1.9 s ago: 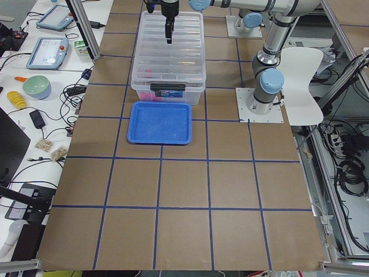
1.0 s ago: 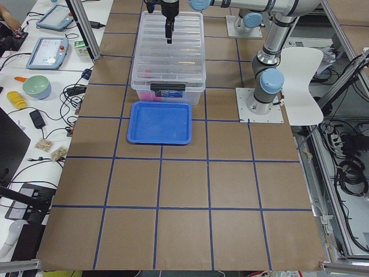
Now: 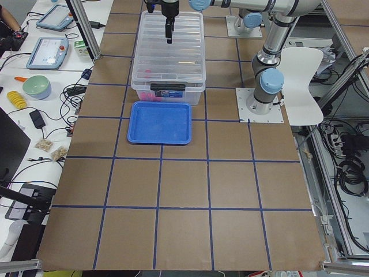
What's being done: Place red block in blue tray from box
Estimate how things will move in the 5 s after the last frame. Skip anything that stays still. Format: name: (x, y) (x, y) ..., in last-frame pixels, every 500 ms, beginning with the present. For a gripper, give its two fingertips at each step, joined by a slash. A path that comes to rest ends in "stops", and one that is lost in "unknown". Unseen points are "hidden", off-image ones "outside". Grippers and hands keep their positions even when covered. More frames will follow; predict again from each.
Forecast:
clear plastic box lid: (170, 46) (170, 46) (170, 46) (170, 46) (170, 46) (170, 46) (170, 46) (170, 44) (170, 41) (170, 38) (171, 34)
robot's right gripper: outside (174, 3)/outside (173, 7)/outside (173, 10)/(175, 3) (172, 12)/(174, 5) (170, 14)/(173, 7) (170, 15)/(173, 8) (170, 14)/(172, 7) (169, 12)/(172, 4) (169, 9)/(171, 1) (169, 5)/outside

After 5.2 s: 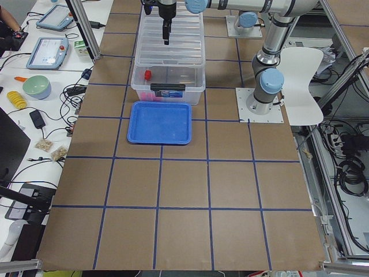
clear plastic box lid: (171, 33) (171, 30) (171, 27) (171, 24) stops
robot's left gripper: (167, 45)/(169, 33) (166, 53)/(168, 42) (164, 67)/(167, 55) (171, 74)/(176, 63) (178, 77)/(185, 67) (179, 82)/(187, 72) (177, 86)/(185, 77) (177, 91)/(185, 82) (176, 94)/(183, 85) (176, 94)/(181, 88) (174, 90)/(177, 86)
robot's right gripper: (169, 4)/outside (169, 1)/outside outside outside outside outside outside outside outside outside outside

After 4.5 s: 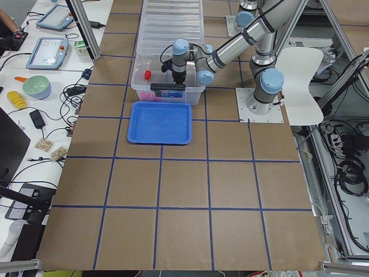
red block: hidden hidden (173, 70) (171, 76) (167, 98) (163, 116) (161, 124) stops
robot's left gripper: (176, 94)/(181, 88) (174, 90)/(177, 87) (173, 77)/(175, 73) (173, 69)/(174, 65) (171, 99)/(171, 93) (164, 119)/(164, 113) (162, 126)/(163, 120) (161, 123)/(163, 109) (166, 78)/(168, 64) (169, 46)/(171, 35) (171, 45)/(173, 34)

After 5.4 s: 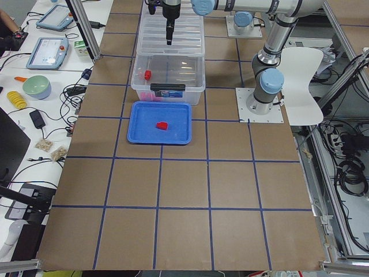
clear plastic box lid: (171, 24) (171, 25) (171, 27) (171, 31) (170, 36) (170, 41) (170, 44) stops
robot's right gripper: outside outside outside (172, 1)/outside (172, 6)/outside (172, 11)/(174, 3) (172, 14)/(174, 6) (172, 15)/(174, 7) (168, 7)/outside outside outside

